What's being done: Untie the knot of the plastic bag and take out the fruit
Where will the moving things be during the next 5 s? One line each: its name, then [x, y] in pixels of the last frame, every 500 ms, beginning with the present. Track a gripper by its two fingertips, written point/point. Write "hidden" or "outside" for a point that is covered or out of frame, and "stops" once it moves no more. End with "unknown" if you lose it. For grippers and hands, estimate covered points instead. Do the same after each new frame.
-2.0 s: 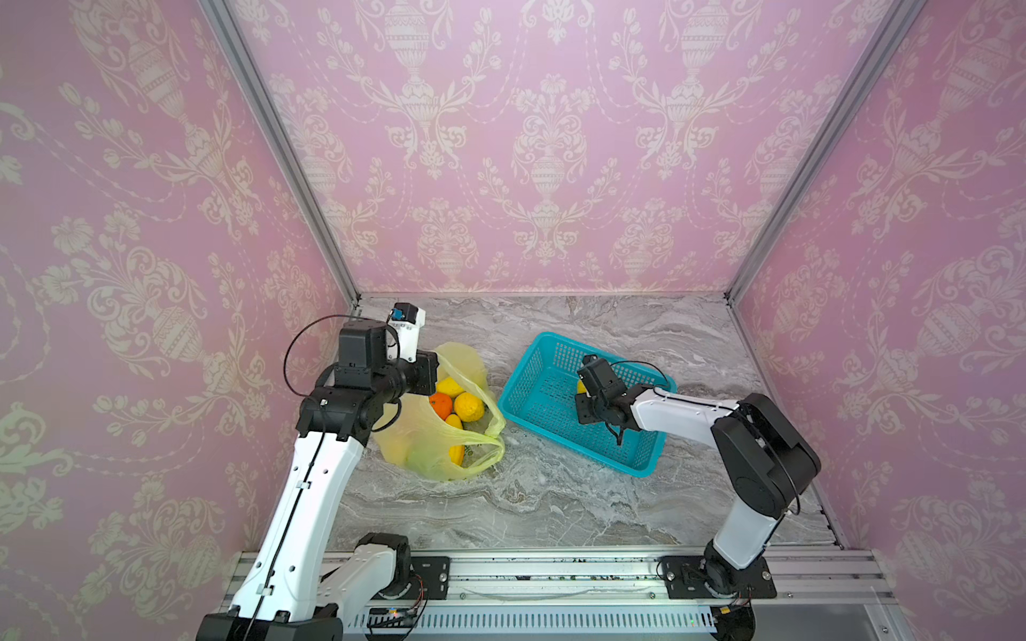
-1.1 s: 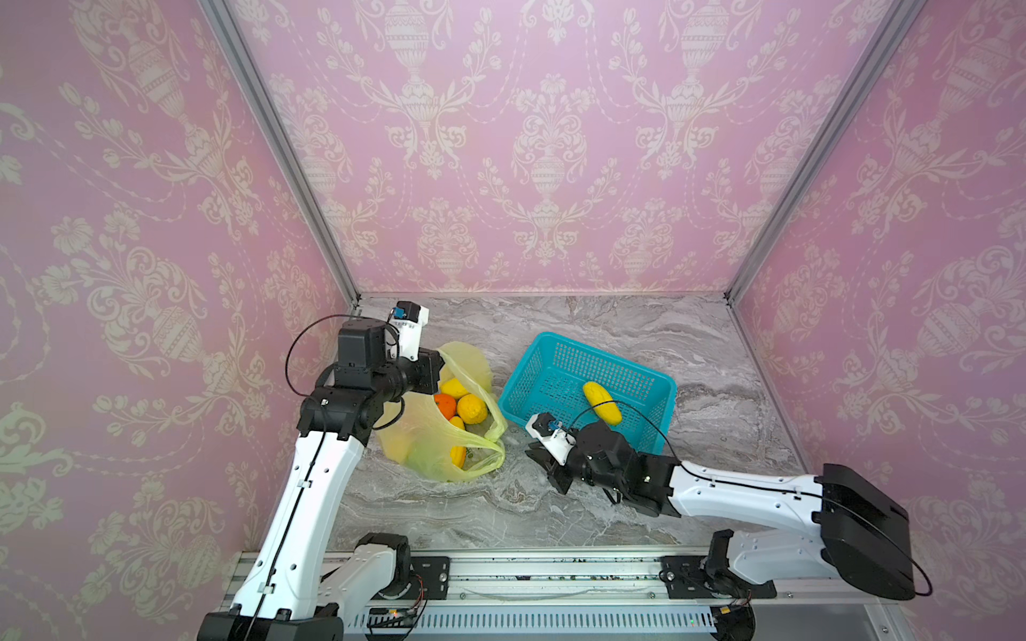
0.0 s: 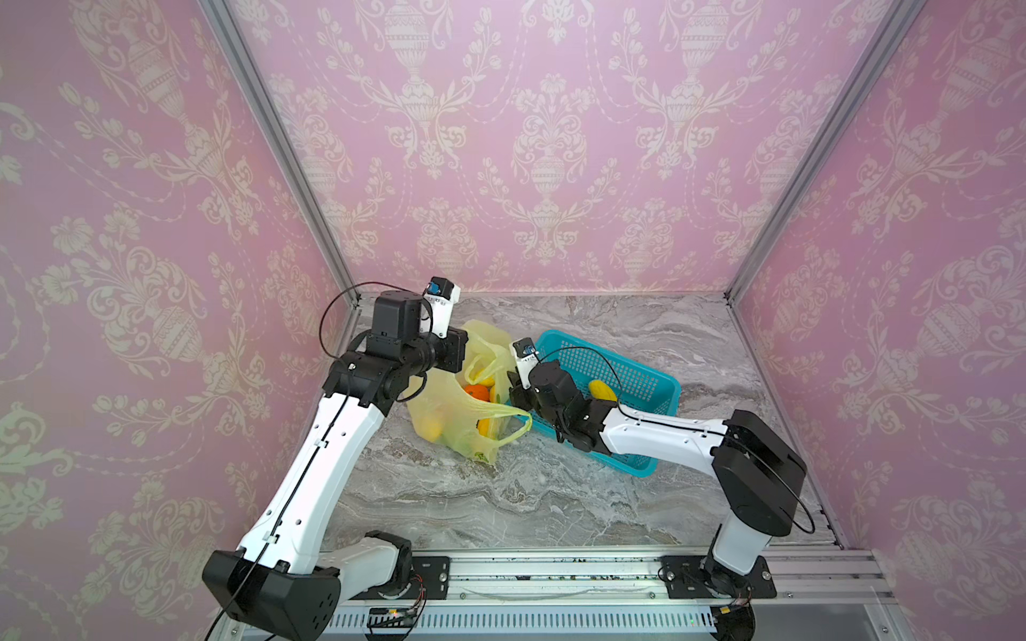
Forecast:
green fruit: [459, 439] [463, 439] hidden hidden hidden hidden hidden hidden [486, 410] [587, 370] [584, 374]
long orange-yellow mango: [486, 421] [483, 436] [483, 436] [480, 438] [484, 436] [488, 434] hidden [488, 452] stops
robot's right gripper: [507, 374]/[514, 371] [508, 389]/[518, 381] [458, 433]/[469, 422] [434, 436]/[455, 417] [432, 434]/[458, 414] [437, 446]/[463, 425] [425, 453]/[452, 432] [447, 455]/[466, 439] [466, 427]/[487, 410] [574, 373]/[597, 370] [576, 378]/[597, 377]

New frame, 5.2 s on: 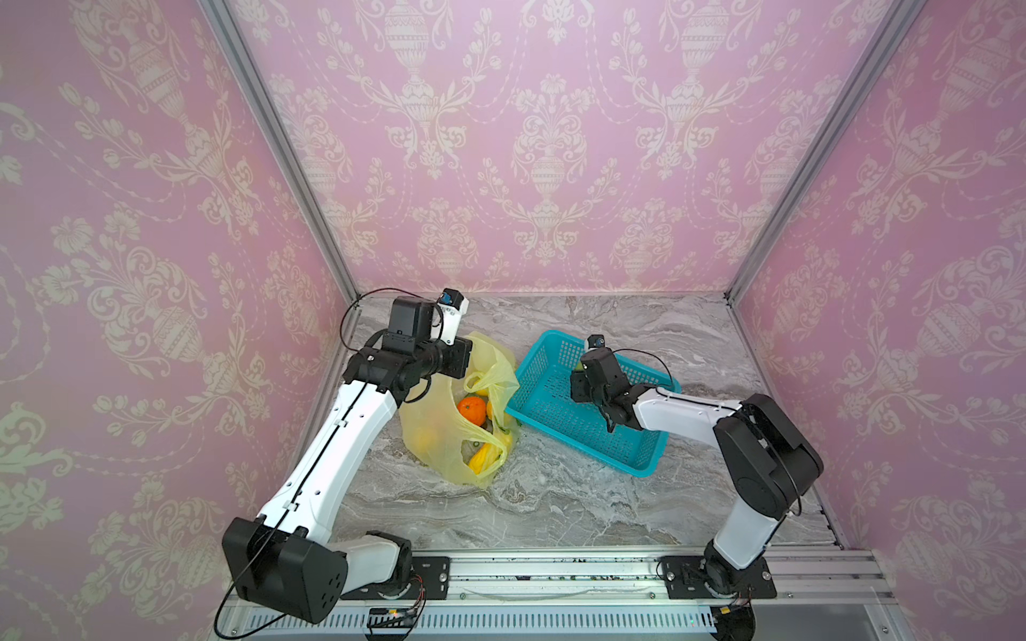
long orange-yellow mango: [486, 457] [486, 457] [486, 457] [486, 457] [486, 458] [486, 458] hidden hidden hidden [505, 421] [504, 419]
robot's right gripper: [572, 377]/[593, 377] [573, 381]/[602, 381] [576, 377]/[604, 376] [551, 385]/[578, 376] [491, 445]/[506, 419] [474, 471]/[483, 443] [472, 469]/[482, 438] [493, 469]/[501, 435] [506, 457]/[516, 426] [507, 442]/[509, 435] [486, 446]/[492, 436]

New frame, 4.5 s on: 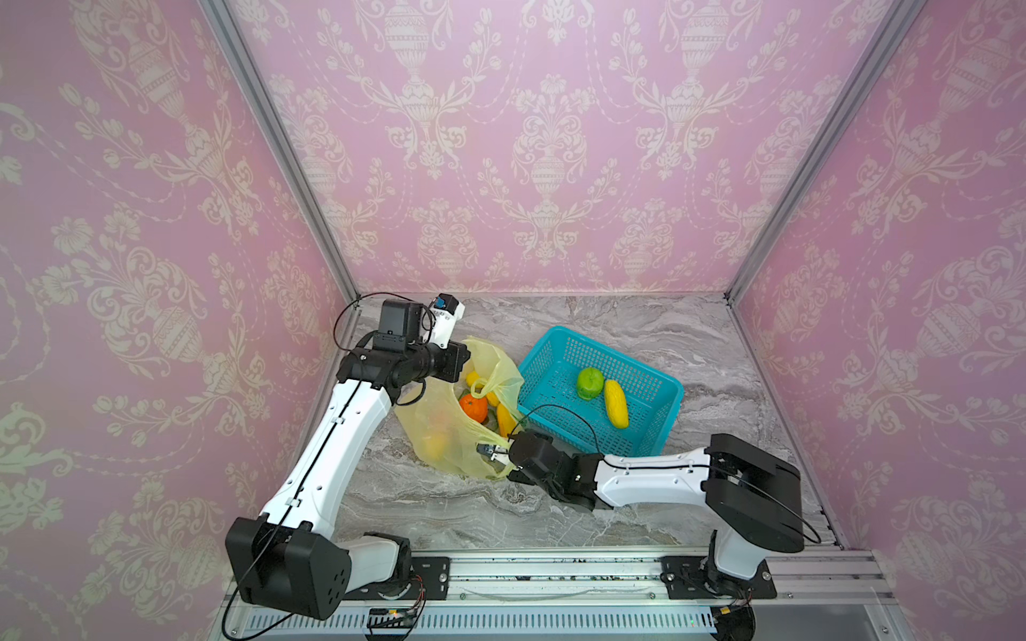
long orange-yellow mango: [505, 421] [504, 419] [502, 417] [502, 417] [497, 415] [548, 388] [605, 382] hidden hidden hidden [630, 410]
robot's right gripper: [507, 442]/[509, 435] [486, 446]/[492, 436] [492, 432]/[512, 416] [497, 440]/[522, 422] [492, 442]/[506, 431] [516, 409]/[532, 399] [614, 386]/[630, 386] [605, 392]/[620, 392] [617, 393]/[632, 394] [622, 397]/[640, 398] [616, 395]/[647, 398]

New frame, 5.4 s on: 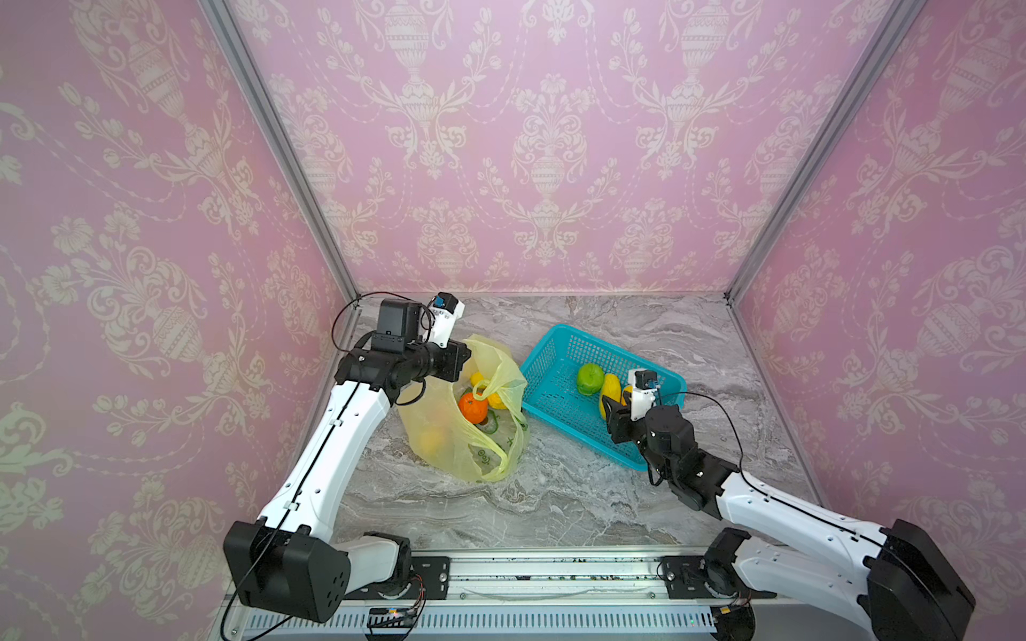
round orange: [473, 409] [473, 409] [473, 405] [474, 401] [475, 396] [476, 394] hidden hidden hidden hidden [525, 401]
yellow-red peach: [434, 441] [434, 441] [434, 441] [434, 441] [437, 438] [437, 435] [436, 433] [433, 431] [430, 430] [448, 433] [469, 430]
robot's right gripper: [602, 398]/[622, 394] [505, 450]/[514, 436] [467, 444]/[480, 428] [441, 442]/[465, 421] [441, 427]/[463, 411] [465, 422]/[468, 420] [473, 418]/[475, 417] [455, 397]/[481, 384] [459, 396]/[481, 387] [472, 408]/[493, 397] [512, 407]/[534, 394]

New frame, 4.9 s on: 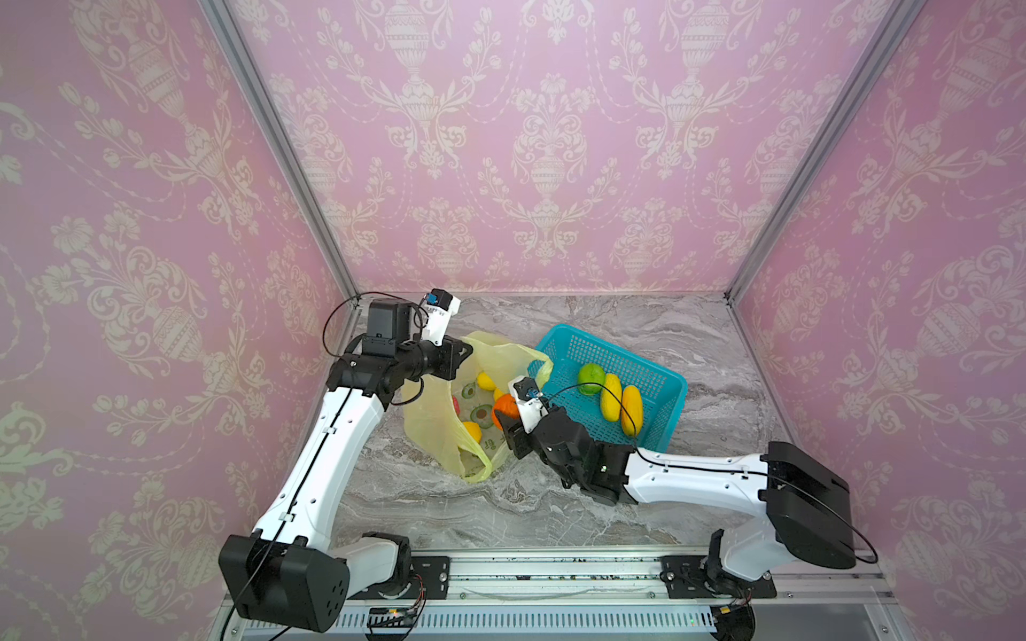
round orange: [507, 409] [600, 370] [571, 375] hidden [559, 396] stops
robot's right gripper: [496, 411]/[517, 398] [588, 365]/[612, 363] [561, 369]/[581, 365] [549, 375]/[570, 370] [560, 379]/[589, 372] [534, 413]/[552, 392] [483, 442]/[493, 422] [461, 432]/[475, 410] [458, 419]/[473, 400] [468, 428]/[488, 403] [473, 431]/[486, 413]

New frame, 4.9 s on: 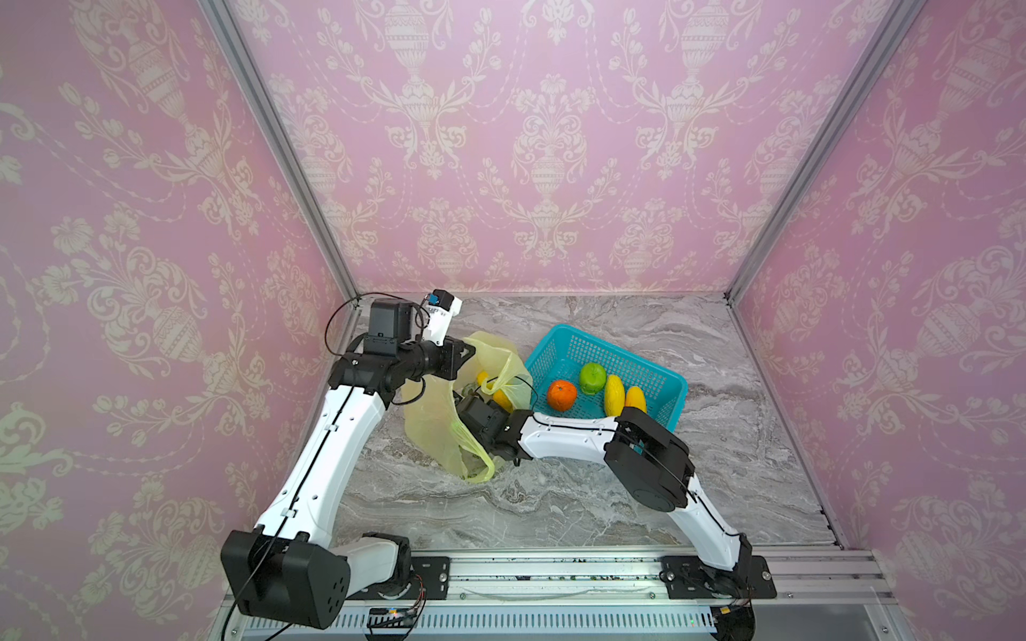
yellow-red peach: hidden hidden [529, 418] [595, 387] [594, 369] [576, 371] [566, 375] stops
robot's right gripper: [472, 430]/[488, 411] [481, 437]/[495, 417] [509, 438]/[523, 414] [592, 384]/[613, 377] [580, 367]/[600, 368] [562, 372]/[581, 373] [562, 383]/[589, 384] [568, 392]/[584, 384] [503, 445]/[510, 431] [466, 440]/[472, 431] [439, 432]/[457, 417]

